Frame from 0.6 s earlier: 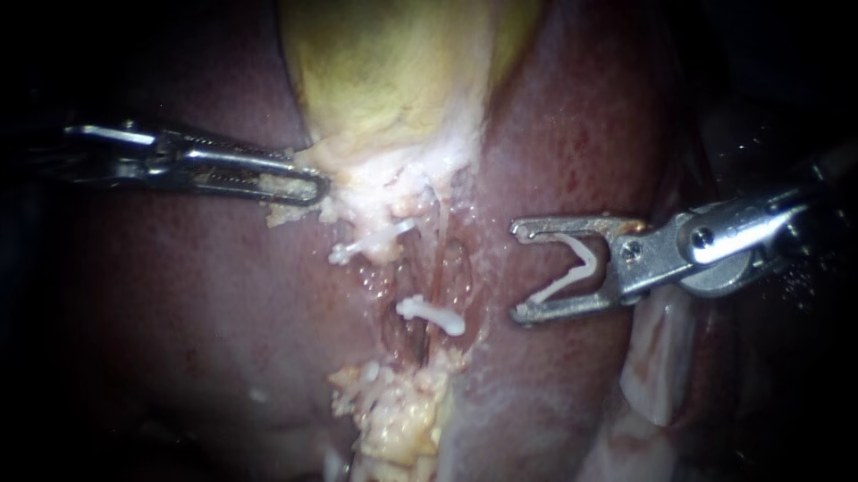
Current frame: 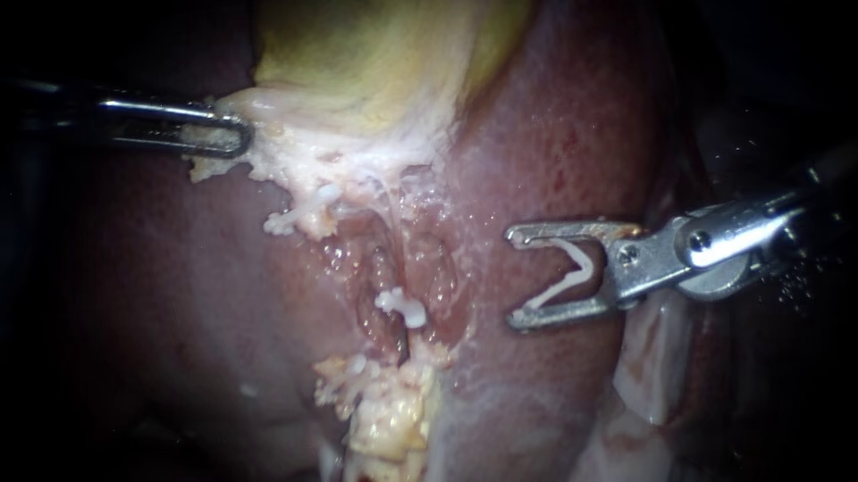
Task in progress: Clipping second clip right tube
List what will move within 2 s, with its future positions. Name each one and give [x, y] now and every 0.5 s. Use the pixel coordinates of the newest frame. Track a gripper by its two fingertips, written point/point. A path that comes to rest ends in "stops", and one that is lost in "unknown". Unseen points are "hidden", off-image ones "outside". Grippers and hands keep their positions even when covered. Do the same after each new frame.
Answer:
white surgical clip: [562, 270] [485, 282] [452, 292] [430, 301] [413, 309]
right gripper: [509, 234]/[509, 321] [439, 253]/[429, 328] [407, 267]/[397, 336] [384, 279]/[378, 343] [366, 289]/[362, 349]

